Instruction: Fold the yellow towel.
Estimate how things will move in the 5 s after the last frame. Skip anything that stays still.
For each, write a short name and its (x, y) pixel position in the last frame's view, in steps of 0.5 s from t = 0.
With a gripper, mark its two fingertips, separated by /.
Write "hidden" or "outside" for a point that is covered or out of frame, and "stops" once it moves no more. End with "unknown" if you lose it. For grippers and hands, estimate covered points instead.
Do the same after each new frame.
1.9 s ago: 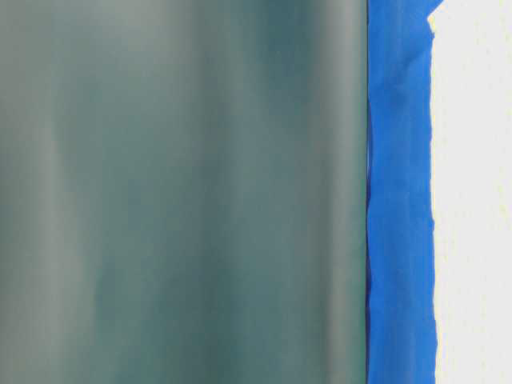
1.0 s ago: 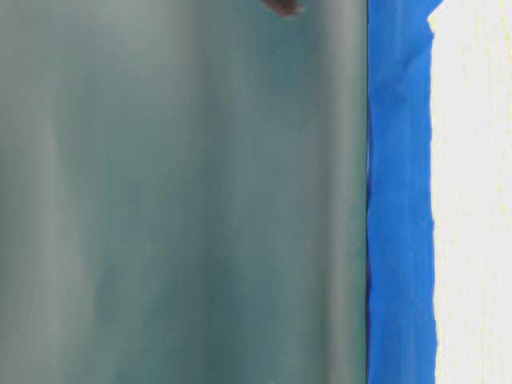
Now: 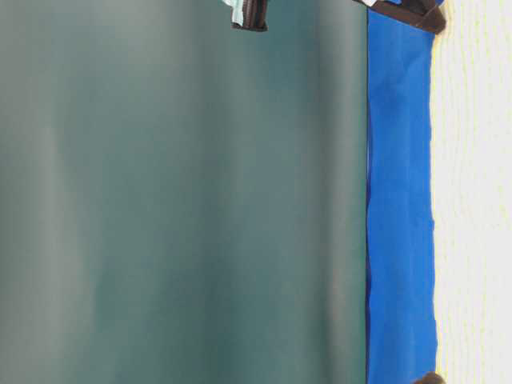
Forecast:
yellow checked towel: (474, 192) (470, 192) (457, 192) (449, 190) (465, 183) (488, 178) (502, 178) stops
left gripper: (444, 380)/(439, 375) (438, 371)/(434, 366) (401, 374)/(397, 370) (390, 378)/(386, 373) outside outside outside outside outside outside outside
right gripper: (438, 33)/(445, 25) (430, 34)/(437, 26) (399, 30)/(405, 23) (377, 30)/(384, 22) outside outside outside outside outside outside outside

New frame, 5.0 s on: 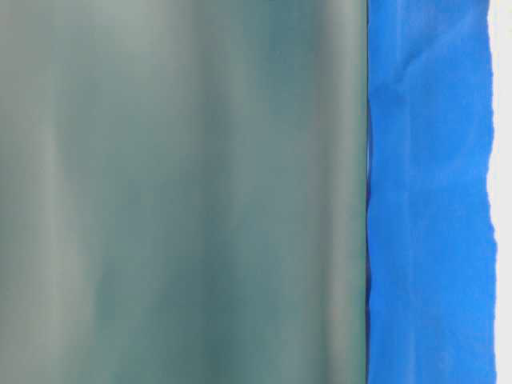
yellow checked towel: (502, 182) (502, 184) (454, 190) (422, 194) (416, 195) (410, 206) (408, 166) (413, 71) (415, 52) (420, 51) (440, 129)
left gripper: outside outside outside outside outside outside (341, 198)/(328, 189) (343, 32)/(326, 25) (350, 14)/(334, 11) (371, 17)/(355, 15) (447, 101)/(430, 92)
right gripper: outside outside outside outside outside (316, 58)/(323, 51) (309, 112)/(315, 105) (311, 126)/(317, 120) (305, 106)/(311, 99) (302, 104)/(308, 97) (315, 175)/(319, 168)

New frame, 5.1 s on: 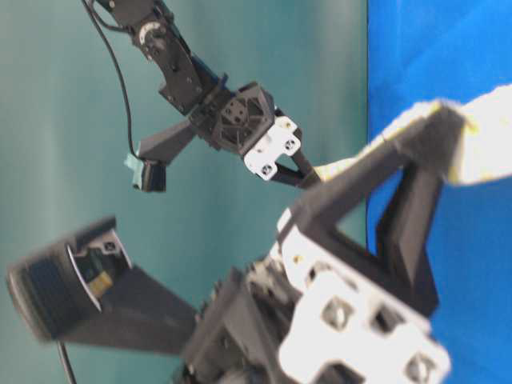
yellow checked towel: (444, 144) (448, 168) (448, 198) (456, 207) (456, 207) (456, 207) (456, 207) (456, 207) (451, 207) (443, 206) (435, 205)
left gripper: (461, 117)/(444, 106) (482, 150)/(464, 139) (510, 201)/(470, 187) (410, 348)/(381, 308) (274, 324)/(266, 315) (275, 312)/(268, 305) (330, 287)/(324, 281) (387, 262)/(382, 256) (397, 251)/(393, 245) (375, 250)/(370, 245) (352, 250)/(348, 245)
right gripper: (317, 189)/(322, 182) (320, 203)/(326, 195) (326, 213)/(333, 205) (290, 165)/(297, 158) (264, 109)/(271, 103) (268, 113)/(275, 106) (323, 133)/(330, 126) (380, 154)/(387, 147) (393, 162)/(399, 154) (374, 160)/(381, 152) (355, 158)/(362, 150)

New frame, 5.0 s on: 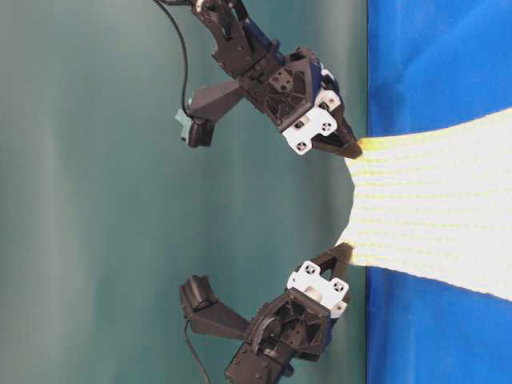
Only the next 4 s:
yellow checked towel: (435, 205) (443, 202) (450, 199) (460, 200) (471, 201) (482, 203) (486, 204) stops
left gripper: (352, 250)/(347, 245) (382, 264)/(376, 258) (413, 278)/(405, 271) (442, 294)/(435, 279) (471, 311)/(466, 284) (500, 328)/(496, 289) outside outside outside
right gripper: (355, 158)/(362, 150) (378, 145)/(386, 137) (401, 132)/(411, 123) (427, 126)/(439, 116) (454, 123)/(469, 113) (481, 120)/(500, 110) outside outside outside

